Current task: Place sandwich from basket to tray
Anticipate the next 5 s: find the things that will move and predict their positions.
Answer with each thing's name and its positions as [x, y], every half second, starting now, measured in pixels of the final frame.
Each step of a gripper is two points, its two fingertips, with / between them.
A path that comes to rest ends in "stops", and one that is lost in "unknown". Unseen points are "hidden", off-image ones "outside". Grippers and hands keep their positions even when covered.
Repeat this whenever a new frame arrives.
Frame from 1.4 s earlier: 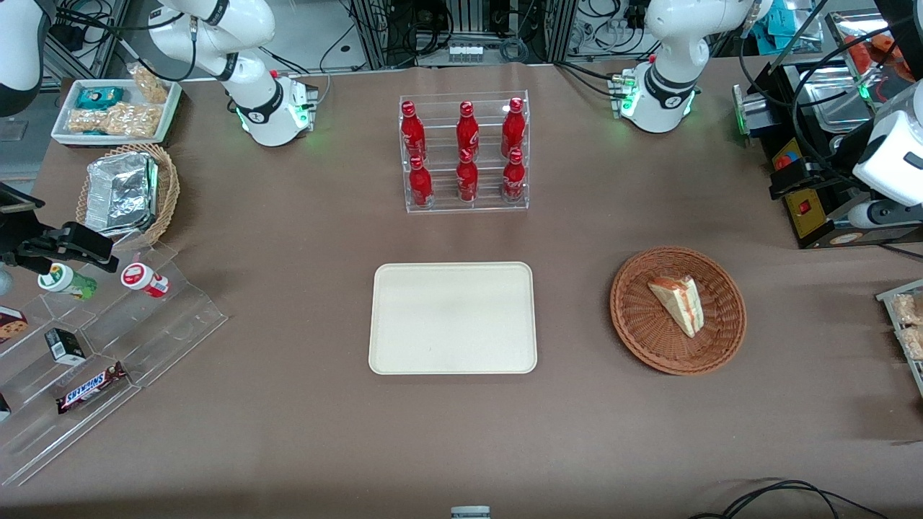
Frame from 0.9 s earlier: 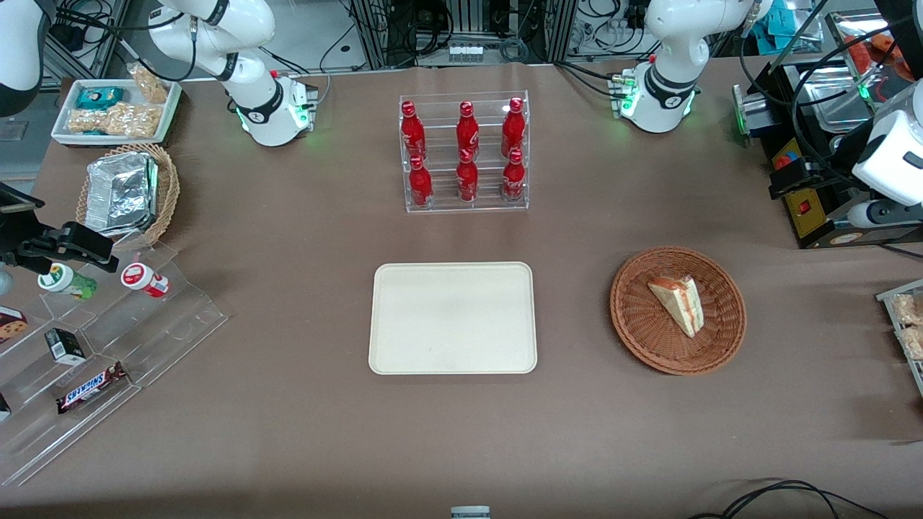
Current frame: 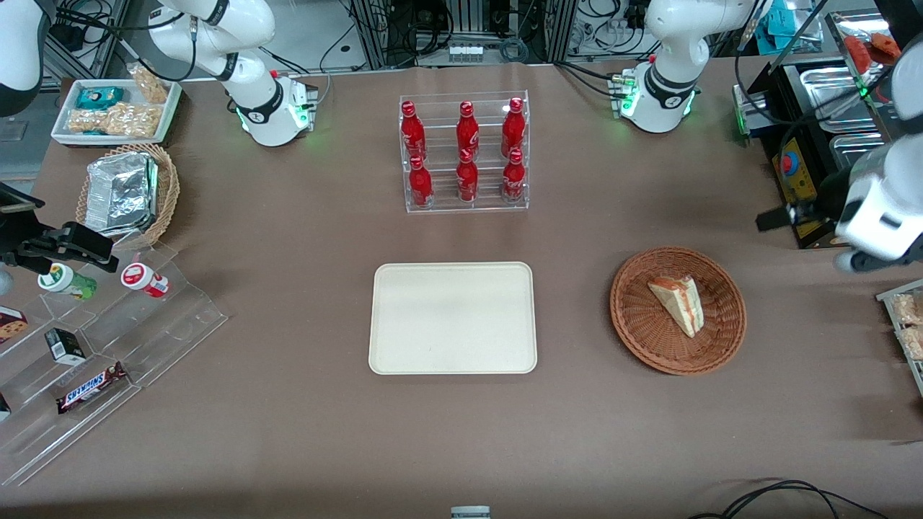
triangular sandwich: [679, 303] [679, 303] [679, 303] [679, 303] [679, 303] [679, 303] [684, 296] [689, 281] [606, 280] [529, 291] [474, 306]
gripper: [760, 226]/[812, 211] [734, 280]/[767, 251] [698, 293]/[724, 262] [693, 294]/[721, 265] [688, 302]/[717, 274] [669, 310]/[696, 284] [675, 290]/[688, 279] [691, 272]/[697, 268] [605, 266]/[612, 264] [502, 260]/[509, 259] [474, 290]/[481, 289]

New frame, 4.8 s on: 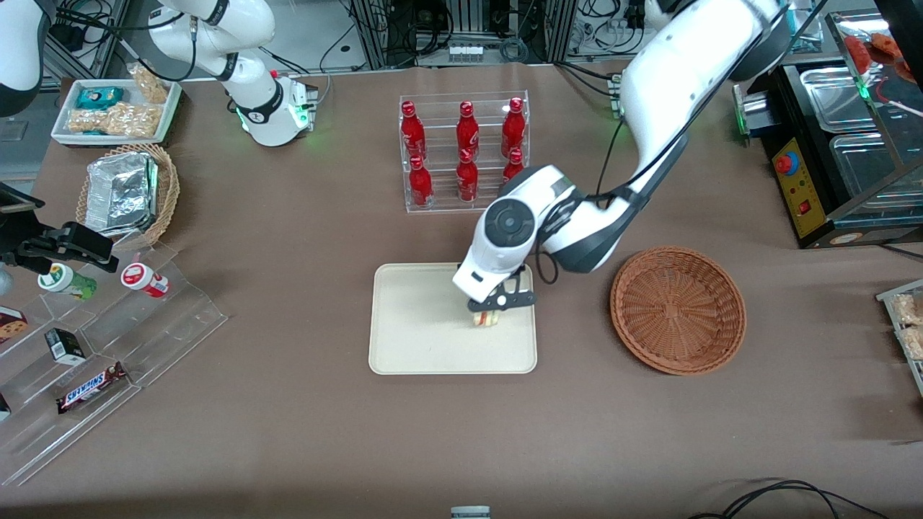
triangular sandwich: [486, 297] [468, 307] stops
gripper: [484, 279]/[490, 278] [467, 294]/[476, 293] [457, 295]/[473, 293] [449, 298]/[487, 289] [498, 269]/[542, 258] [649, 199]/[704, 188] [714, 192]/[769, 176] [750, 170]/[811, 163] [726, 141]/[789, 138] [748, 143]/[811, 137] [782, 164]/[844, 154]

